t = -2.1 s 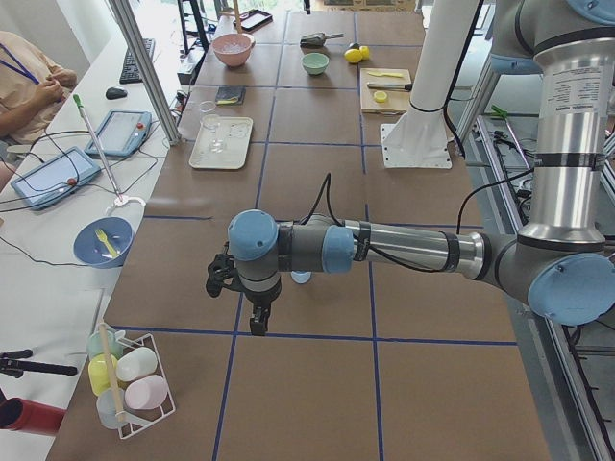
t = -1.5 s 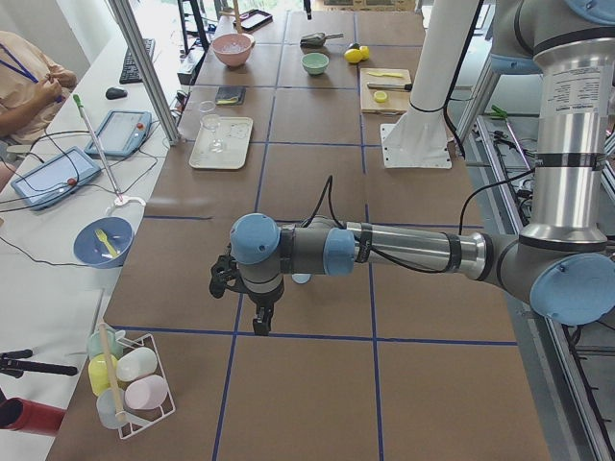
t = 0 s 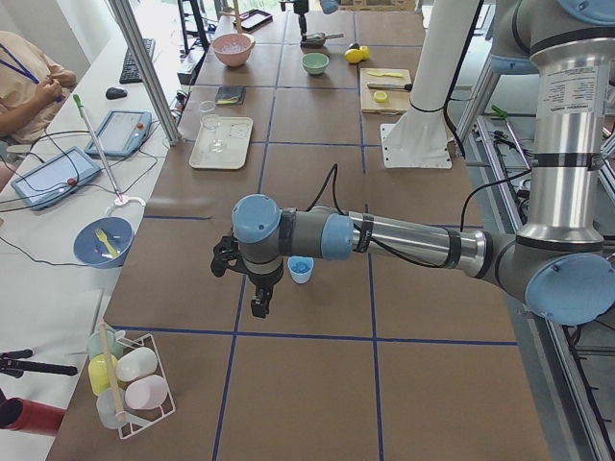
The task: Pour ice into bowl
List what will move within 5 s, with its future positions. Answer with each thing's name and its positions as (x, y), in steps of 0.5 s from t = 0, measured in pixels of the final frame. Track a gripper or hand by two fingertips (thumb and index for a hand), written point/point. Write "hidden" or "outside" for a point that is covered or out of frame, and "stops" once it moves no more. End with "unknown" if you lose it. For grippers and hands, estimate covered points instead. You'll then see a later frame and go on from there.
green bowl: (315, 63) (315, 63) (314, 65) (310, 71) (305, 78) (304, 113) (304, 149) (309, 154) stops
robot's left gripper: (265, 311)/(275, 278) (265, 311)/(275, 278) (265, 312)/(275, 279) (265, 312)/(275, 278) (264, 310)/(274, 277) (261, 308)/(273, 275) (260, 305)/(272, 273) (260, 304)/(272, 272) (260, 305)/(272, 272) (260, 301)/(273, 270) (268, 275)/(282, 248)
robot's right gripper: (305, 43)/(303, 38) (310, 60)/(309, 54) (315, 65)/(314, 60) (316, 64)/(316, 64) (307, 73)/(307, 73) (308, 118)/(308, 118) (308, 150)/(309, 150) (313, 153)/(314, 153) (317, 151)/(318, 150) (308, 134)/(316, 129) (304, 101)/(312, 97)

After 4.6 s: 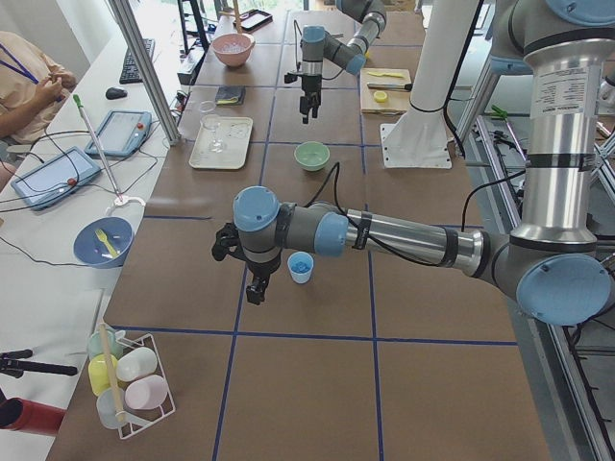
robot's left gripper: (261, 298)/(275, 267) (270, 266)/(284, 240) (275, 239)/(292, 218) (290, 258)/(306, 236) (307, 272)/(318, 248) (305, 271)/(310, 245) (303, 271)/(307, 246) (308, 272)/(311, 247) (309, 275)/(312, 251) (306, 276)/(308, 252) (303, 277)/(305, 254)
robot's right gripper: (306, 125)/(314, 120) (304, 99)/(312, 95) stops

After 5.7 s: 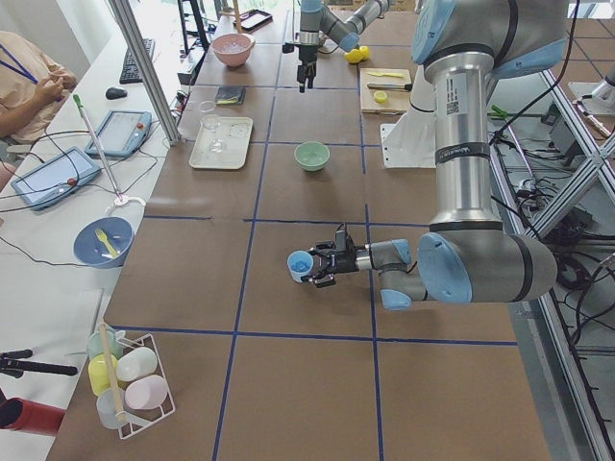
light blue cup: (301, 267) (300, 267) (299, 266) (297, 259) (294, 250) (298, 217) (308, 183) (315, 159) (314, 159) (311, 157) (308, 155)
clear ice cubes: (301, 266) (300, 266) (299, 266) (297, 260) (294, 252) hidden hidden hidden hidden hidden hidden
hand on the left: (56, 77)/(65, 88) (58, 78)/(67, 88) (61, 79)/(70, 88) (61, 80)/(70, 89) (61, 82)/(69, 90) (47, 74)/(55, 77) (22, 50)/(31, 47) (13, 39)/(23, 35) (41, 59)/(53, 64) (47, 66)/(58, 74) (50, 71)/(61, 81)
robot's left gripper: (301, 278)/(302, 255) (296, 280)/(297, 257) (292, 282)/(293, 259) (290, 282)/(291, 260) (287, 266)/(288, 249) (282, 218)/(287, 204) (290, 180)/(297, 170) (306, 165)/(315, 160) (304, 156)/(313, 160) (303, 149)/(309, 161) (302, 148)/(308, 162)

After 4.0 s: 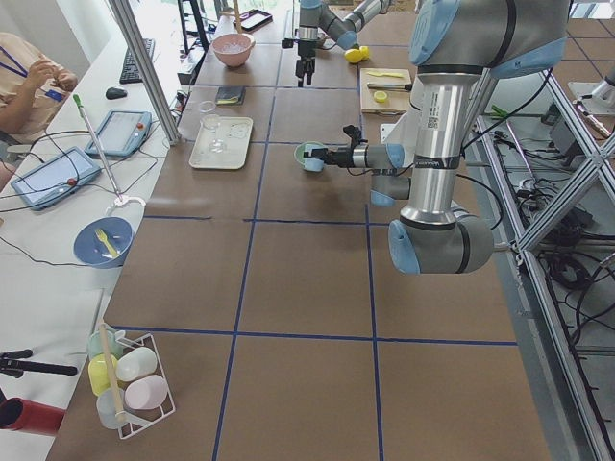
light blue cup: (314, 159) (311, 157) (307, 155) (304, 153) (303, 152) (302, 154) (302, 164) (300, 181) (297, 201) (294, 221) (295, 246)
hand on the left: (44, 61)/(56, 67) (47, 66)/(59, 75) (50, 72)/(61, 82) (53, 77)/(64, 90) stops
robot's left gripper: (304, 155)/(312, 160) (303, 149)/(309, 161) (302, 147)/(307, 162) (295, 145)/(300, 162) (294, 144)/(298, 161) (293, 143)/(298, 160) (291, 153)/(297, 167) (292, 176)/(299, 181) (286, 204)/(290, 198) (288, 236)/(290, 221) (290, 270)/(292, 253)

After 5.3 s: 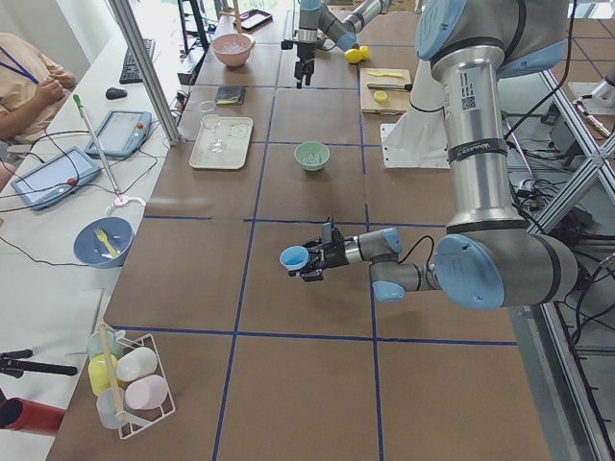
light blue cup: (295, 260) (285, 254) (282, 255) (281, 257) (280, 259) (282, 260) (284, 261) (289, 261) (294, 262) stops
robot's left gripper: (288, 273)/(289, 256) (278, 267)/(279, 250) (274, 269)/(275, 252) (274, 270)/(274, 254) (273, 272)/(274, 255) (274, 273)/(275, 256) (278, 273)/(279, 256) (285, 278)/(286, 256) (302, 282)/(305, 258) (320, 280)/(328, 258) (335, 288)/(345, 266)

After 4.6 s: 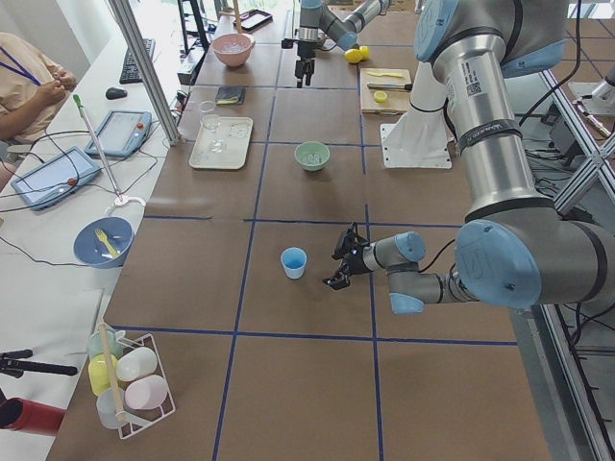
green bowl: (311, 156) (311, 156) (311, 156) (311, 156) (311, 156) (311, 156) (311, 154) (311, 138) (311, 123) (313, 100) (316, 82)
clear ice cubes: (312, 158) (312, 158) (312, 158) (312, 158) (312, 158) (312, 158) (312, 156) (312, 142) (312, 127) (314, 104) (316, 85)
robot's left gripper: (325, 281)/(333, 259) (337, 291)/(347, 268) (326, 295)/(340, 274) (297, 301)/(315, 280) (291, 299)/(310, 278) (291, 299)/(309, 278) (290, 299)/(309, 278) (290, 300)/(309, 279) (292, 302)/(310, 280) (296, 315)/(313, 293) (287, 311)/(302, 285)
robot's right gripper: (300, 91)/(307, 89) (304, 96)/(311, 94) (314, 116)/(320, 113) (313, 139)/(320, 134) (311, 151)/(317, 140) (315, 154)/(317, 139) (318, 154)/(319, 143) (318, 148)/(318, 147) (313, 125)/(313, 124) (315, 97)/(315, 96) (319, 71)/(319, 70)

